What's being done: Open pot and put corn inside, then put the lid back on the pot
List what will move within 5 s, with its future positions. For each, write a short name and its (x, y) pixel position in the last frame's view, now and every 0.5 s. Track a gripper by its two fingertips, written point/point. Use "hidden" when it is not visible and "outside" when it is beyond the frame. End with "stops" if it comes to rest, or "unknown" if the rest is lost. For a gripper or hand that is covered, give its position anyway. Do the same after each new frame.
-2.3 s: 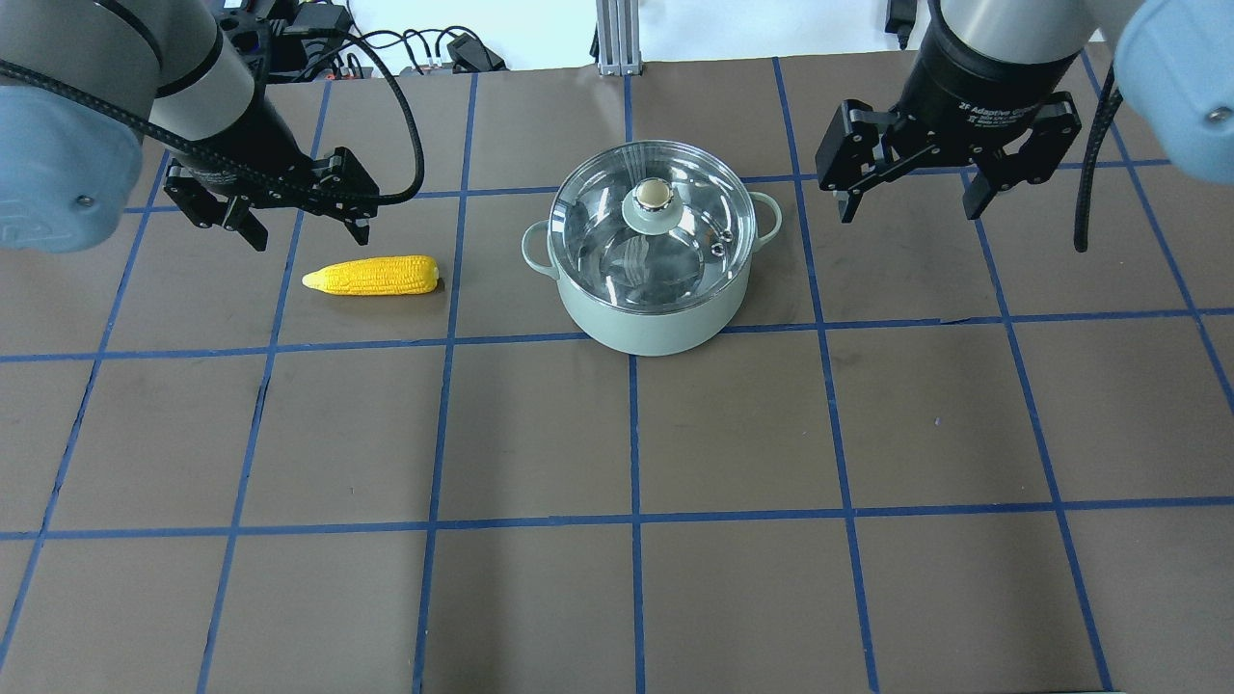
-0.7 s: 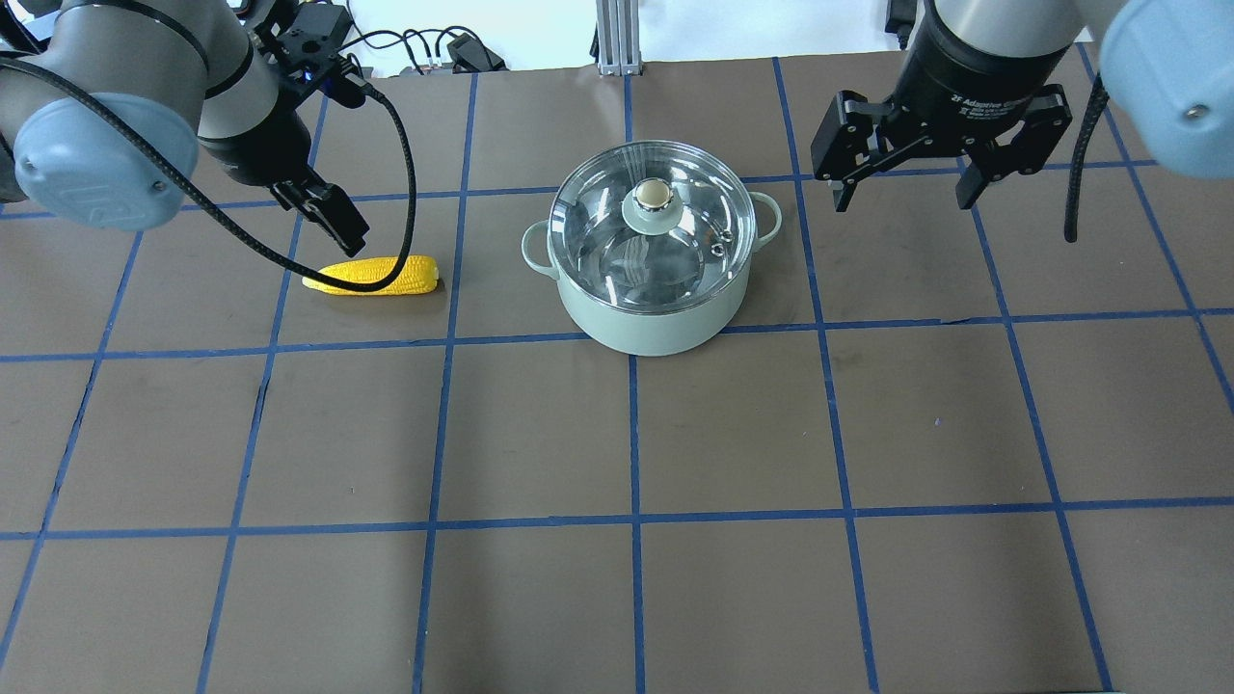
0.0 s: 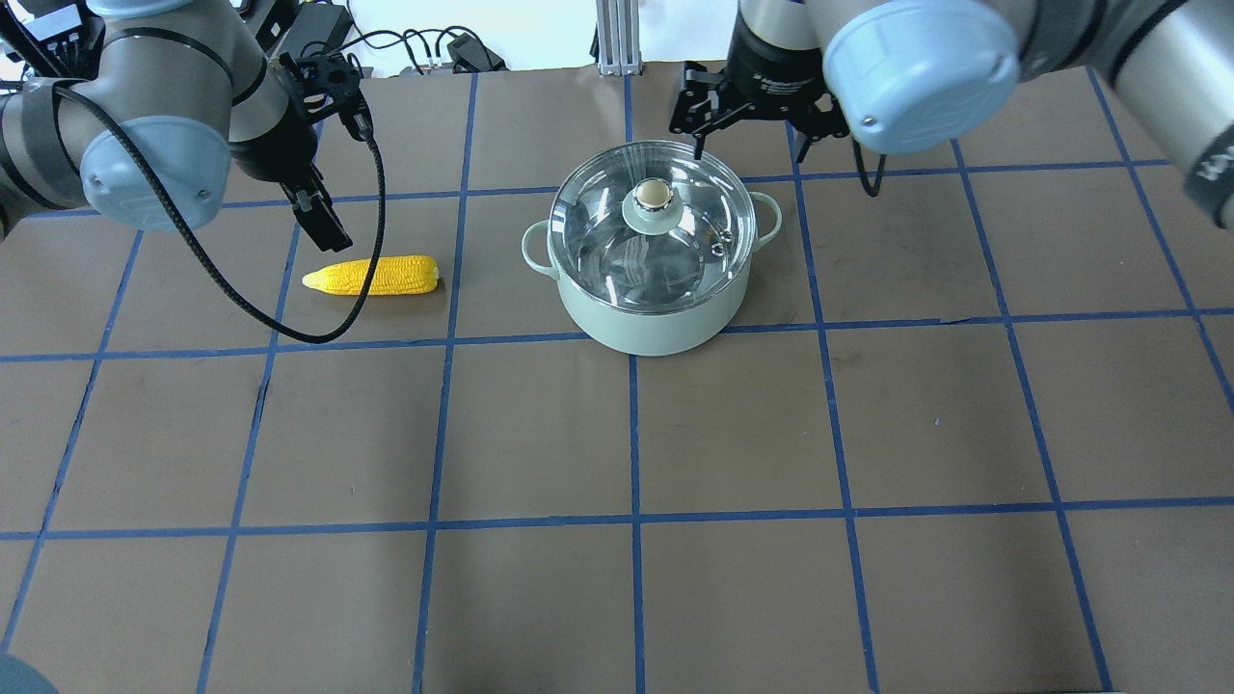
yellow corn cob: (372, 276) (372, 276) (372, 276) (372, 276) (372, 276) (370, 277) (362, 269) (341, 213) (411, 168) (509, 171) (607, 173)
glass pot lid: (652, 224) (652, 224) (652, 224) (655, 223) (663, 214) (770, 215) (872, 217) (934, 219) (927, 210) stops
robot's left gripper: (316, 185)/(344, 245) (340, 187)/(353, 248) (356, 204)/(358, 263) (352, 227)/(347, 282) (364, 251)/(358, 304) (376, 264)/(371, 309) (370, 268)/(368, 293) (331, 198)/(331, 229) (423, 161)/(430, 190) (520, 156)/(528, 187) (606, 157)/(612, 187)
robot's right gripper: (707, 155)/(799, 158) (623, 176)/(704, 183) (620, 193)/(694, 197) (640, 202)/(679, 204) (636, 183)/(677, 186) (694, 153)/(744, 153) (850, 176)/(909, 171) (907, 174)/(966, 169) (901, 166)/(957, 162) stops

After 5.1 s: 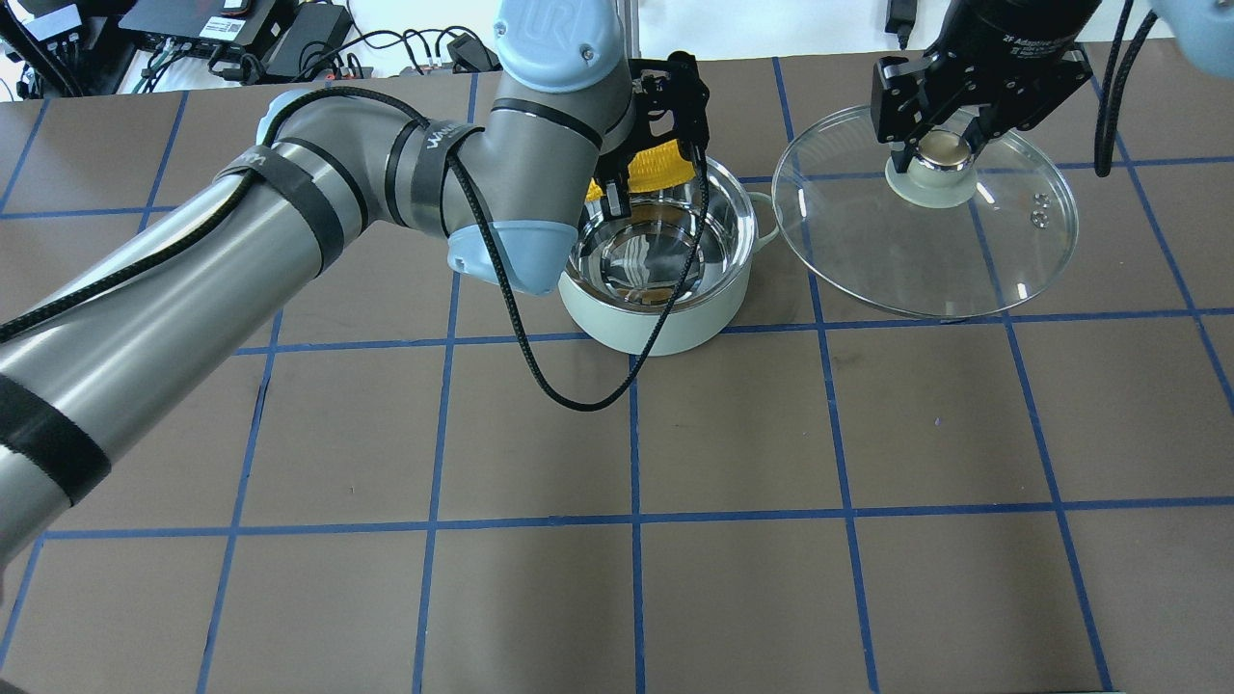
yellow corn cob: (629, 173) (646, 203) (648, 211) (652, 229) (650, 242) stops
glass pot lid: (925, 210) (925, 210) (925, 210) (925, 210) (925, 210) (898, 204) (756, 195) (650, 205) (650, 210) stops
robot's left gripper: (613, 163)/(619, 193) (629, 193)/(634, 221) (632, 202)/(637, 226) (626, 173)/(641, 235) (613, 138)/(636, 212) (467, 86)/(510, 154) (358, 103)/(423, 143) (306, 174)/(387, 186) (257, 219)/(346, 233) (307, 240)/(394, 236) (321, 242)/(406, 234)
robot's right gripper: (900, 167)/(956, 163) (900, 167)/(956, 163) (899, 167)/(956, 163) (900, 167)/(956, 163) (899, 166)/(956, 162) (887, 159)/(943, 156) (736, 157)/(786, 156) (628, 178)/(672, 177) (626, 187)/(668, 184) (635, 195)/(676, 193) (634, 195)/(674, 193)

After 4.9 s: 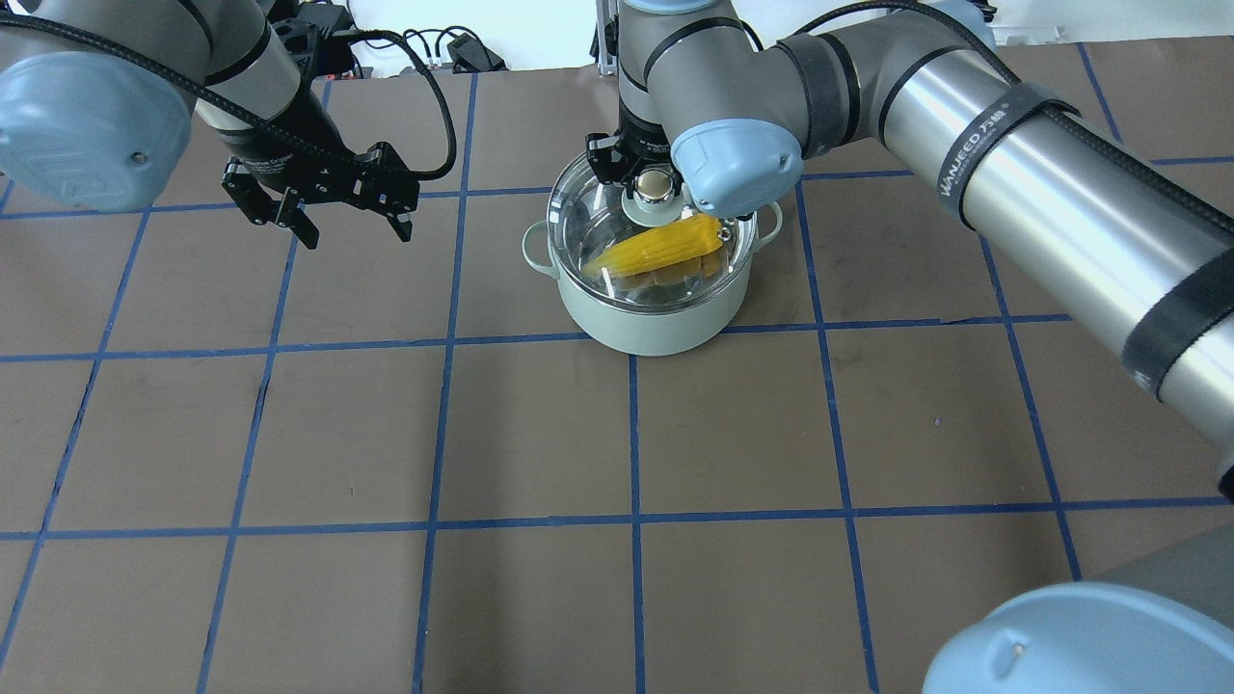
robot's left gripper: (320, 242)/(406, 235) (317, 243)/(404, 236) (325, 278)/(413, 271) (332, 291)/(419, 285) (333, 292)/(420, 285) (332, 293)/(418, 287) (328, 294)/(415, 289) (328, 294)/(415, 288) (328, 294)/(415, 289) (327, 265)/(413, 260) (324, 252)/(411, 248)
robot's right gripper: (634, 194)/(674, 192) (633, 195)/(673, 192) (636, 195)/(675, 192) (634, 200)/(674, 197) (636, 201)/(676, 198) (636, 204)/(676, 201) (627, 202)/(689, 195) (680, 171)/(764, 164) (836, 199)/(935, 187) (874, 227)/(978, 217) (875, 225)/(979, 215)

